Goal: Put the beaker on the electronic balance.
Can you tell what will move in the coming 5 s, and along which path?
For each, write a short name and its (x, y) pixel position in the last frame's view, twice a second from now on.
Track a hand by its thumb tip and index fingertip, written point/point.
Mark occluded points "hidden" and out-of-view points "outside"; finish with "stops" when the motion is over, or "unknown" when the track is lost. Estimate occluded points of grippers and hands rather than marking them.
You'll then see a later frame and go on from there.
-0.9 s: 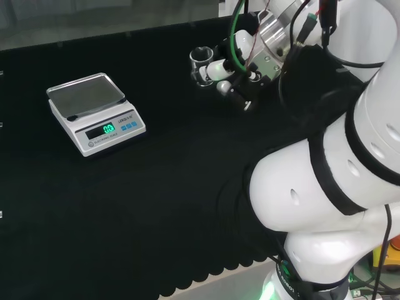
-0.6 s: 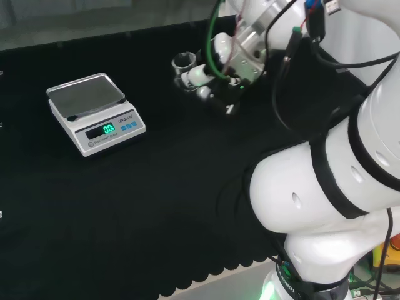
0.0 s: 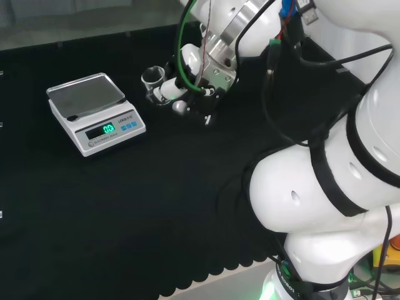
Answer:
clear glass beaker: (156, 85) (187, 74) (188, 55) (140, 70) (119, 75) (99, 77) (92, 81) (89, 84) (88, 85) stops
five-fingered robot hand: (150, 96)/(159, 74) (179, 79)/(190, 63) (179, 59)/(191, 46) (134, 74)/(143, 60) (114, 79)/(122, 65) (94, 82)/(102, 68) (87, 84)/(95, 70) (83, 86)/(92, 73) (83, 89)/(91, 75) (81, 85)/(92, 72) (85, 74)/(100, 58)

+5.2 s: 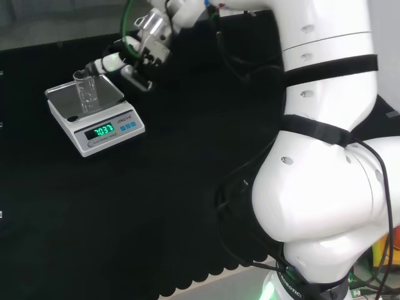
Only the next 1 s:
five-fingered robot hand: (86, 69)/(104, 52) (115, 55)/(123, 37) (139, 58)/(146, 37)

